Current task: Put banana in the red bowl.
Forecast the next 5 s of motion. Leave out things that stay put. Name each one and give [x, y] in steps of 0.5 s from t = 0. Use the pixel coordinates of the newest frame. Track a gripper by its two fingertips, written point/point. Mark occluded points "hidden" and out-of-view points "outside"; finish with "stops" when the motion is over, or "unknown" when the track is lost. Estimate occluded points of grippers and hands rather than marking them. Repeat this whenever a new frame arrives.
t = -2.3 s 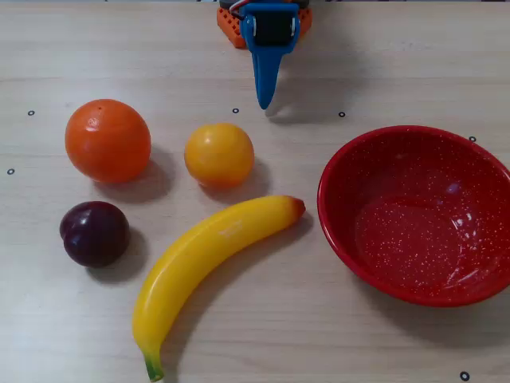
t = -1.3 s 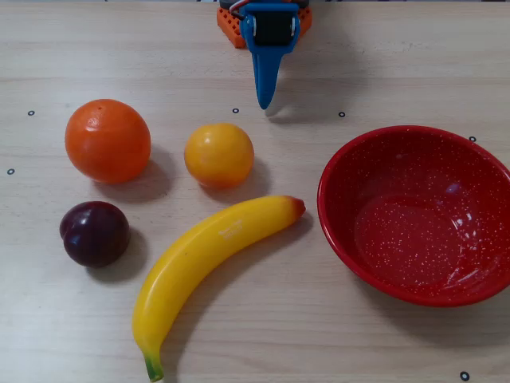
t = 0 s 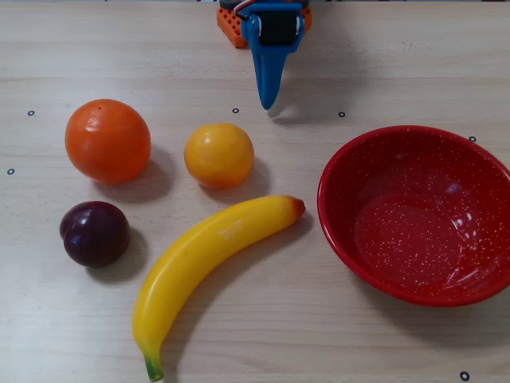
blue robot gripper: [267, 107]/[266, 109] [257, 92]/[256, 94] [247, 78]/[246, 80] [224, 77]/[223, 79] [181, 107]/[182, 109] [165, 148]/[167, 150] [177, 176]/[195, 195] [186, 192]/[233, 229] [186, 211]/[254, 249] [186, 223]/[256, 263] [187, 228]/[251, 276]

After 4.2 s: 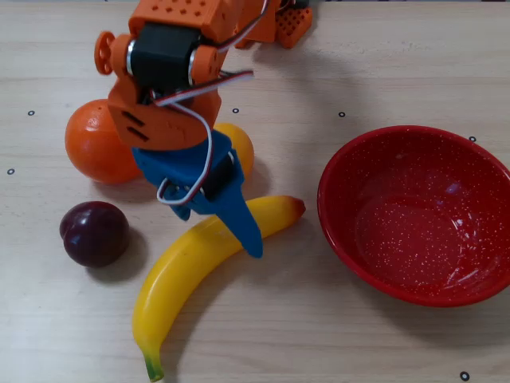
blue robot gripper: [185, 219]/[258, 256] [186, 225]/[254, 268] [188, 230]/[250, 281] [192, 235]/[249, 292] [195, 239]/[242, 295] [195, 240]/[227, 285] [197, 239]/[229, 283] [196, 238]/[228, 282] [194, 235]/[228, 278] [190, 231]/[226, 277] [182, 243]/[221, 293]

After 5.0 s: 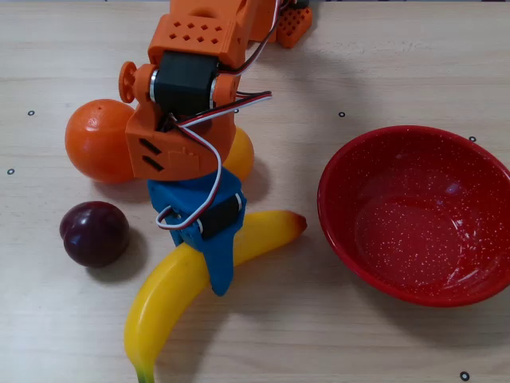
yellow banana: [195, 266] [187, 231] [181, 192] [191, 123] [204, 61] [222, 26] [277, 39] [376, 96] [407, 138] [434, 178] [418, 190]
blue robot gripper: [182, 245]/[221, 294] [176, 207]/[213, 263] [171, 168]/[206, 229] [182, 104]/[212, 158] [194, 49]/[218, 96] [210, 18]/[231, 60] [257, 33]/[288, 72] [345, 88]/[394, 128] [377, 125]/[432, 159] [405, 161]/[466, 189] [390, 173]/[447, 200]

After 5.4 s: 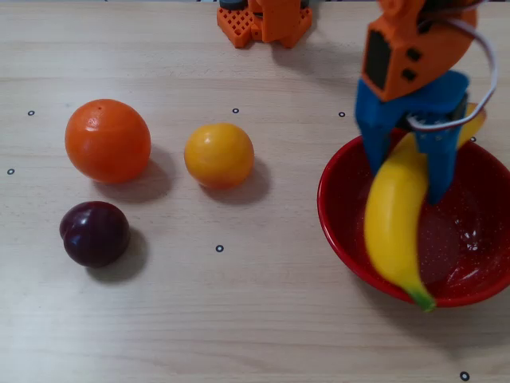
yellow banana: [405, 194] [430, 195] [429, 193] [427, 190] [421, 190] [419, 190] [419, 189] [418, 190] [422, 190] stops
blue robot gripper: [379, 176]/[433, 203] [381, 191]/[465, 216] [366, 178]/[414, 192] [351, 165]/[363, 168] [282, 107]/[284, 109] [259, 61]/[259, 63] [259, 67]/[258, 68] [262, 91]/[261, 93] [264, 107]/[264, 109] stops

